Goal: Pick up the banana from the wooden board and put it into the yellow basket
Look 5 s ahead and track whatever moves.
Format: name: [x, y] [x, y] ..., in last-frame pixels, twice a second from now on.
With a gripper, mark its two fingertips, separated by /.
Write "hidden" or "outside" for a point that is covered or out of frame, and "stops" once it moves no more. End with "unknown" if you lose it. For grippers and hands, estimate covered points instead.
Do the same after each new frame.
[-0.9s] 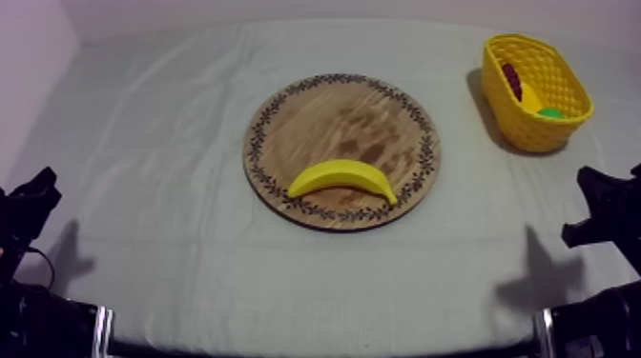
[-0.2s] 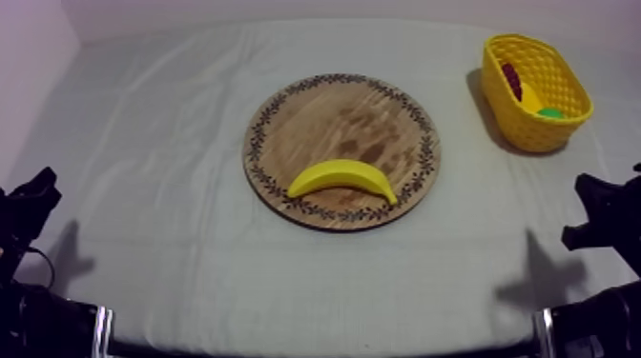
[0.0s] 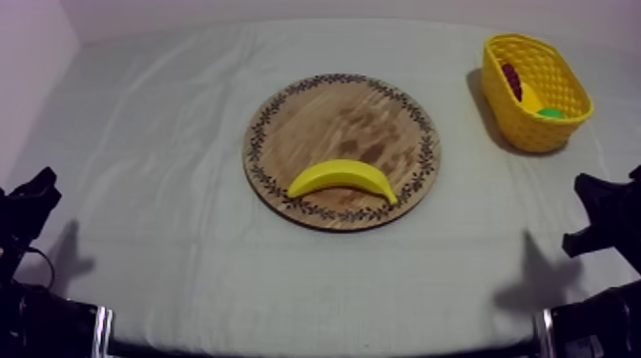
yellow banana: [343, 177] [343, 177] [343, 177] [343, 177] [343, 177] [343, 177] [343, 179] [341, 177] [365, 140] [428, 71] [502, 63]
robot's right gripper: [588, 191]/[588, 190] [592, 137]/[592, 137] [471, 133]/[471, 132] [384, 166]/[384, 165] [369, 136]/[377, 109] [354, 158]/[376, 91] [354, 179]/[374, 117] [350, 192]/[365, 140] [357, 165]/[365, 139] [443, 65]/[455, 43] [552, 45]/[567, 32]

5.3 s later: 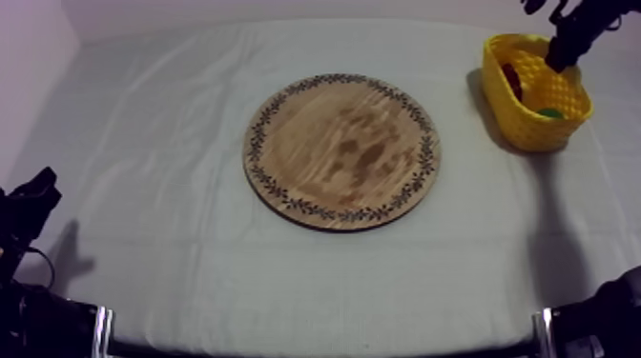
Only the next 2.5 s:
yellow banana: [546, 58] [538, 80] [529, 86] stops
robot's right gripper: [553, 68]/[568, 55] [543, 86]/[567, 65] [563, 84]/[565, 83] [574, 150]/[575, 150] [606, 173]/[606, 173] [594, 188]/[595, 188]

